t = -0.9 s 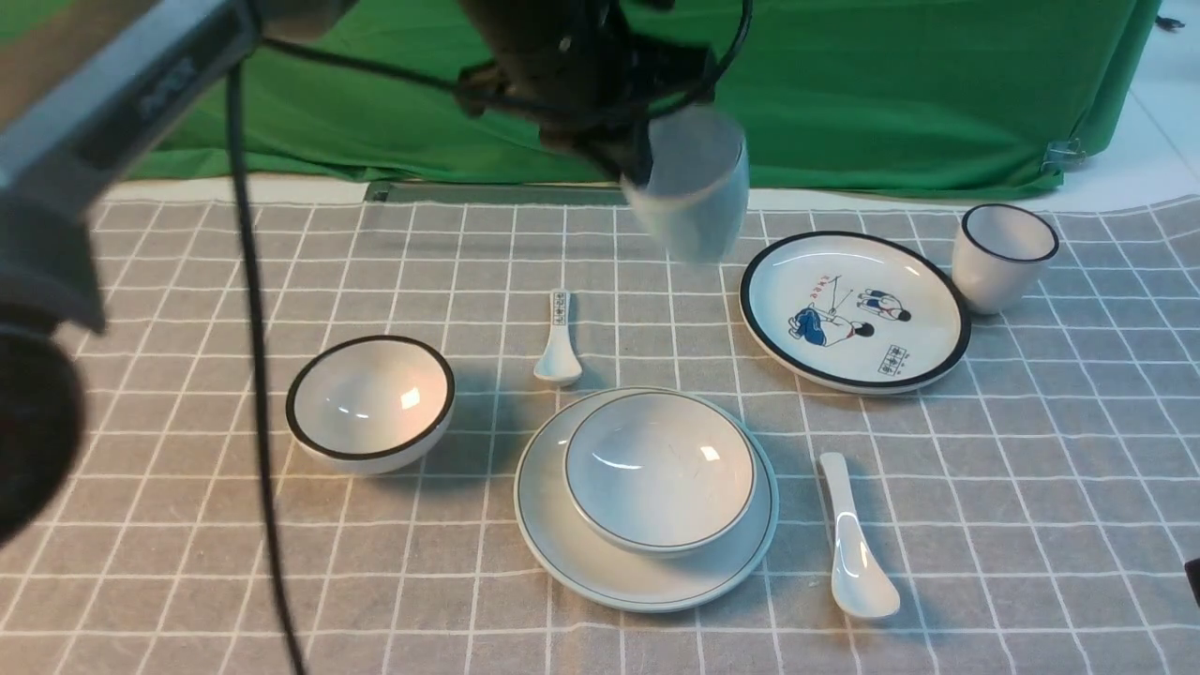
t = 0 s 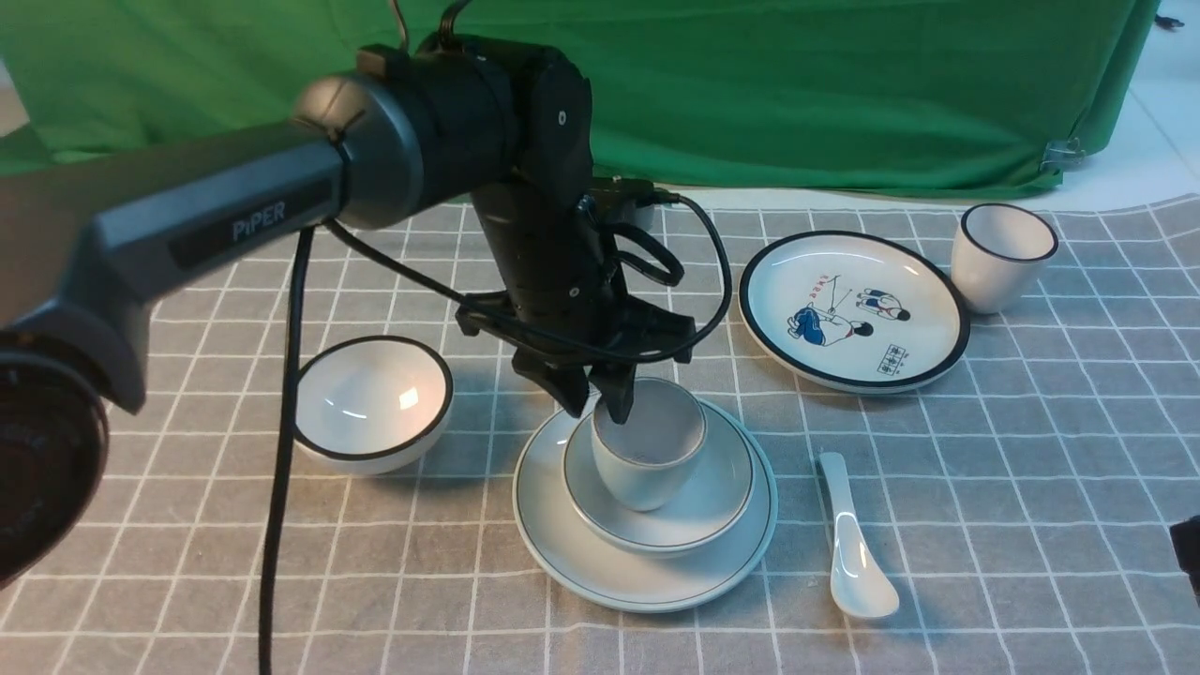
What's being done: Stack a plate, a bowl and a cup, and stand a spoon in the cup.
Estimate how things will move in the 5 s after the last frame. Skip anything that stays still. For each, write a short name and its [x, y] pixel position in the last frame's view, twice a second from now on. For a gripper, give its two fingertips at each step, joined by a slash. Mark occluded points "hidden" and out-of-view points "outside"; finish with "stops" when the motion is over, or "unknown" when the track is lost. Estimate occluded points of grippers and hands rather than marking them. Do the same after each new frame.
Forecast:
large plain white spoon: [855, 544] [855, 544] [855, 544] [867, 511] [691, 335] [641, 357] [641, 389] stops
robot's left gripper: [588, 406]/[617, 411] [502, 274]/[510, 276] [288, 482]/[290, 483] [232, 507]/[234, 507] [245, 461]/[247, 461] [240, 457]/[242, 457] [240, 456]/[242, 456] [275, 423]/[277, 423] [124, 453]/[126, 454] outside [29, 540]/[32, 541]
robot's right gripper: [1147, 440]/[1163, 435] [937, 363]/[957, 356] [772, 433]/[826, 413] [783, 405]/[805, 396] [619, 114]/[648, 105] [582, 225]/[608, 215] [644, 288]/[686, 265] outside outside outside outside

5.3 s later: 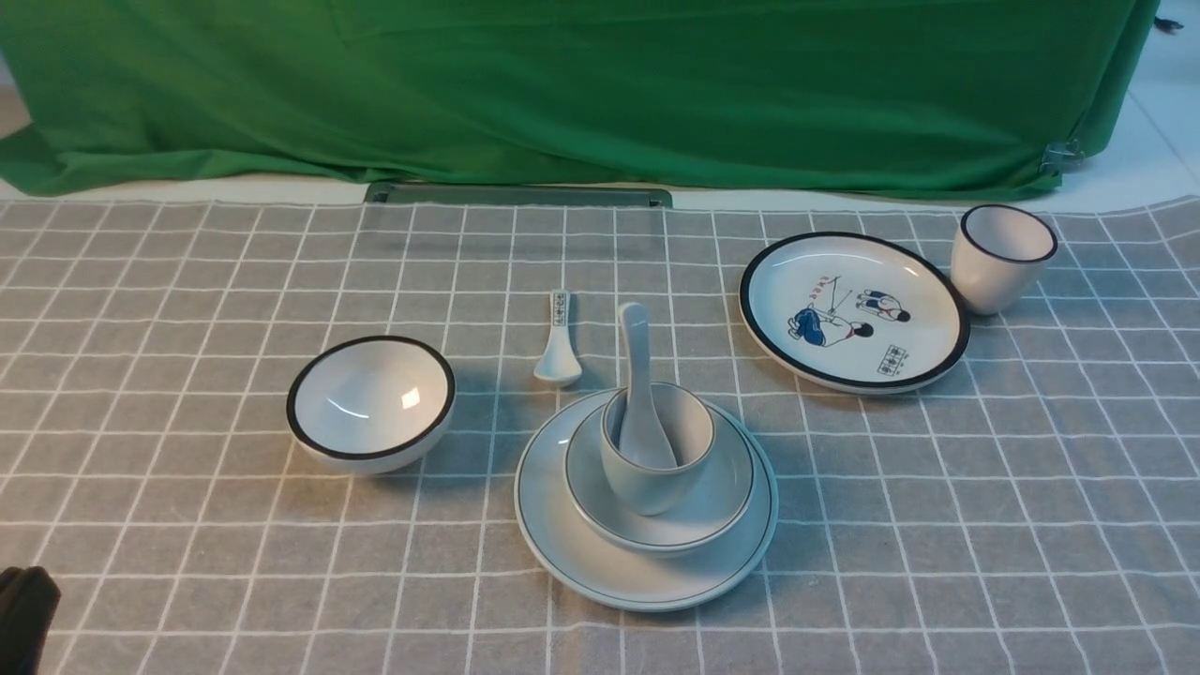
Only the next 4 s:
robot's left gripper: [18, 595]/[22, 595] [22, 601]/[26, 601] [22, 601]/[26, 601] [22, 602]/[26, 602] [23, 603]/[27, 603] [24, 613]/[28, 613] [39, 633]/[43, 633] stops

